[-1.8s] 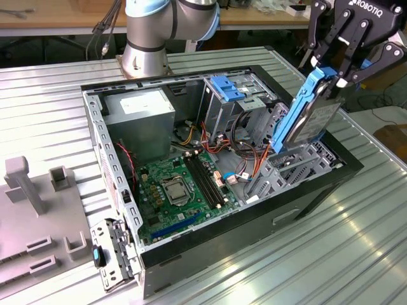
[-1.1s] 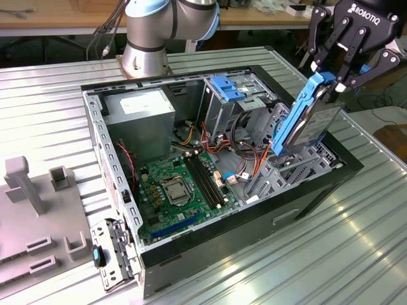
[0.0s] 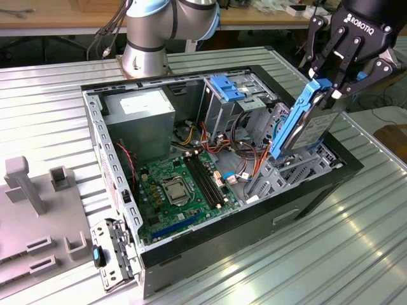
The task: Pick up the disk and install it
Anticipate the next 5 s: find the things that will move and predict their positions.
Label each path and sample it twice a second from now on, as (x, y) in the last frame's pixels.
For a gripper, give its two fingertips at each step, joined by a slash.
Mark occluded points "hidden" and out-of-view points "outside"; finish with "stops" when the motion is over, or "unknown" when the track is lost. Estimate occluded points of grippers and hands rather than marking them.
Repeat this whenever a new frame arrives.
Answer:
hard disk in blue caddy: (312, 118) (310, 121) (310, 122) (310, 123) (310, 125) (309, 127) stops
gripper: (315, 94)/(327, 105) (313, 98)/(325, 109) (312, 99)/(324, 110) (313, 100)/(325, 111) (313, 102)/(325, 113) (313, 103)/(325, 114) (312, 105)/(324, 116) stops

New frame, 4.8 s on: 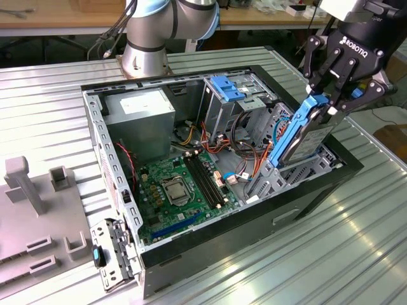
hard disk in blue caddy: (308, 130) (310, 128) (312, 126) (315, 122) (315, 121) (315, 121) (314, 123) (313, 125) (312, 126) (310, 128) (310, 129)
gripper: (312, 108)/(323, 119) (312, 108)/(323, 119) (314, 105)/(326, 116) (318, 98)/(331, 109) (318, 98)/(331, 109) (318, 98)/(331, 109) (317, 99)/(330, 109) (316, 100)/(329, 111) (315, 102)/(327, 113) (313, 104)/(325, 115) (312, 105)/(324, 116)

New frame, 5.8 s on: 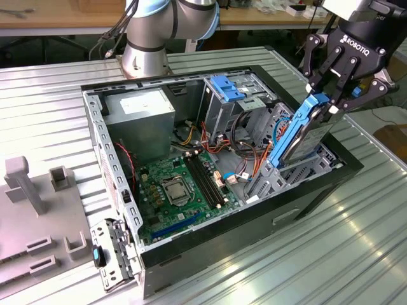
gripper: (311, 106)/(323, 117) (310, 107)/(322, 118) (308, 109)/(319, 120) (306, 110)/(318, 121) (307, 110)/(318, 120) (308, 109)/(320, 120) (309, 109)/(320, 120) (306, 110)/(318, 121) (303, 111)/(314, 122) stops

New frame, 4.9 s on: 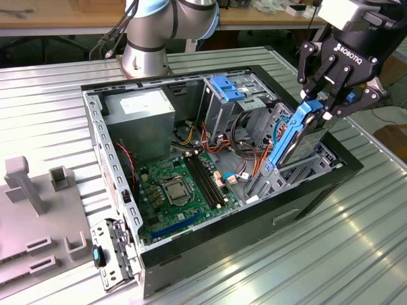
hard disk in blue caddy: (305, 134) (305, 134) (305, 135) (304, 136) (304, 137) (302, 139) (301, 141) (300, 142) (298, 144) (297, 145) (296, 147)
gripper: (302, 111)/(314, 122) (303, 111)/(314, 122) (303, 111)/(315, 122) (302, 113)/(314, 124) (301, 114)/(312, 126) (300, 116)/(311, 127) (298, 118)/(309, 129) (296, 119)/(307, 130) (295, 120)/(305, 132) (293, 122)/(304, 133) (292, 124)/(302, 135)

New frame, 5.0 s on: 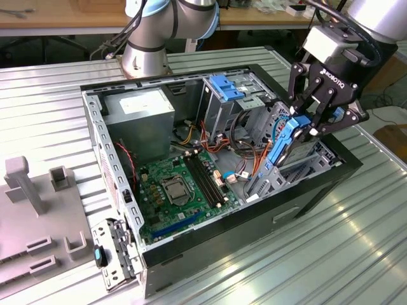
hard disk in blue caddy: (296, 147) (295, 148) (295, 148) (294, 149) (291, 154) (287, 159) (283, 165) (280, 170) stops
gripper: (292, 124)/(302, 135) (290, 126)/(300, 137) (290, 127)/(300, 138) (290, 127)/(300, 138) (290, 127)/(300, 138) (289, 127)/(299, 138) (288, 124)/(302, 140) (289, 125)/(301, 139) (295, 132)/(298, 135) (301, 134)/(302, 134) (302, 134)/(302, 134)

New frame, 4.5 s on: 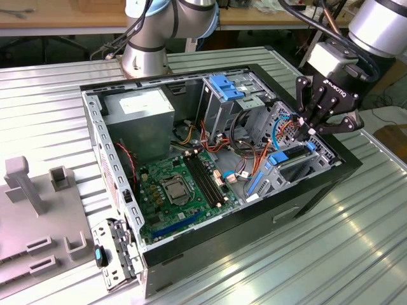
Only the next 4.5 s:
gripper: (301, 134)/(302, 134) (302, 134)/(302, 134) (302, 134)/(302, 134) (302, 134)/(303, 134) (304, 131)/(304, 132) (305, 131)/(306, 131) (307, 131)/(307, 132) (307, 132)/(307, 132) (309, 132)/(310, 132) (314, 130)/(314, 130)

